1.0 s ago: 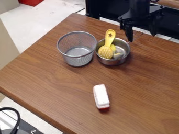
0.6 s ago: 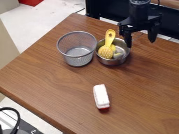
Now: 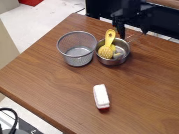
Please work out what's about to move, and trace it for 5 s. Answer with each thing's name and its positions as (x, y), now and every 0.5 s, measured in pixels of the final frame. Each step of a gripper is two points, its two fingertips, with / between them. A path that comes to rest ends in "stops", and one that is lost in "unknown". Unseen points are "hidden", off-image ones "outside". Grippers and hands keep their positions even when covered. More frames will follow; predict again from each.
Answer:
small steel pan with wire handle: (113, 51) (113, 51) (113, 51) (113, 51) (113, 51) (114, 53) (115, 55) (119, 57) (129, 62) (133, 68) (133, 74)
yellow dish brush: (107, 46) (107, 46) (107, 46) (107, 46) (107, 46) (108, 47) (110, 49) (113, 52) (124, 59) (127, 66) (126, 74)
yellow spatula with gray-edged handle: (115, 53) (115, 53) (115, 53) (115, 53) (115, 53) (116, 54) (119, 56) (124, 58) (136, 63) (141, 68) (140, 73)
black robot gripper: (123, 39)/(145, 35) (124, 41)/(144, 39) (124, 46)/(145, 45) (123, 49)/(144, 49) (122, 52)/(143, 53) (124, 54)/(141, 55) (129, 55)/(137, 57) (134, 58)/(138, 58) (141, 62)/(145, 61) (141, 65)/(144, 62) (137, 68)/(140, 64)

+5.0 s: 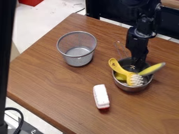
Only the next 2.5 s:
small steel pan with wire handle: (133, 74) (130, 74) (129, 75) stops
yellow spatula with gray-edged handle: (140, 73) (138, 73) stops
black robot gripper: (137, 68)/(140, 64) (134, 69)/(136, 65) (130, 66)/(134, 62) (125, 57)/(134, 51) (120, 48)/(133, 41) (116, 40)/(133, 33)

